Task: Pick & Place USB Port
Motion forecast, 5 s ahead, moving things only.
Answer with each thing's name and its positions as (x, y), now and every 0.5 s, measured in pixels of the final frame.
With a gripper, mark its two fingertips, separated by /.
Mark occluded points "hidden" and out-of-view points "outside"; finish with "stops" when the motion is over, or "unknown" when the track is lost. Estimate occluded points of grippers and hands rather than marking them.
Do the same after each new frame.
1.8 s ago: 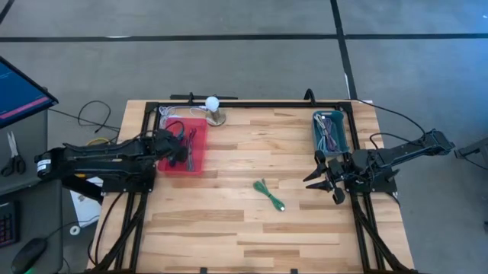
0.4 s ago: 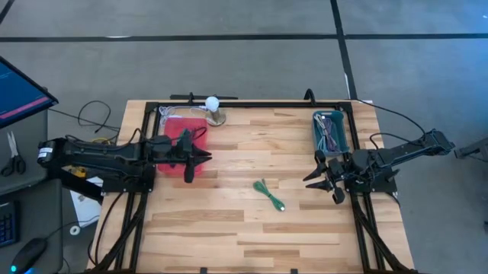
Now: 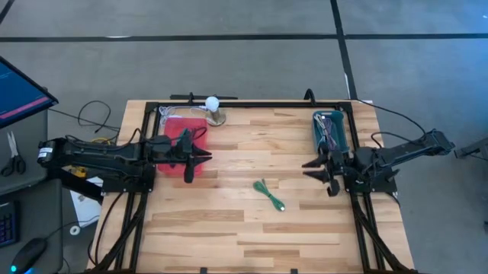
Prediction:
green coiled USB cable: (269, 196) (269, 196) (269, 196) (269, 196) (269, 195) (269, 191) (269, 191) (268, 191) (278, 181) (303, 155) (324, 139)
robot's right gripper: (303, 175)/(302, 169) (292, 168)/(294, 163) (278, 182)/(281, 178) (260, 198)/(262, 193) (263, 199)/(265, 195) (269, 188)/(271, 185) (268, 192)/(271, 188) (267, 193)/(269, 190) (272, 185)/(272, 184) (296, 153)/(296, 153) (322, 131)/(322, 131)

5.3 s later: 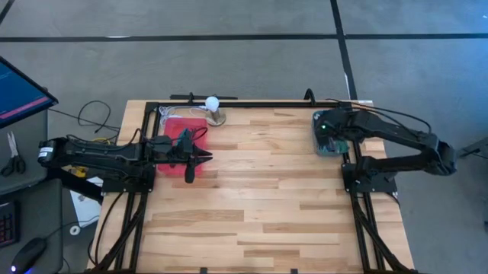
robot's left gripper: (212, 155)/(212, 158) (212, 155)/(213, 158) (212, 155)/(213, 158) (212, 155)/(213, 158) (212, 154)/(213, 157) (212, 149)/(213, 152) (210, 158)/(210, 161) (196, 166)/(195, 170) (186, 168)/(185, 172) (188, 170)/(187, 173) (193, 173)/(191, 176)
robot's right gripper: (335, 130)/(335, 130) (334, 130)/(334, 130) (334, 131)/(334, 131) (326, 133)/(331, 132) (292, 121)/(295, 117) (286, 135)/(288, 130) (283, 147)/(284, 142) (299, 160)/(298, 155) (319, 162)/(317, 156) (319, 165)/(317, 159) (313, 171)/(311, 166)

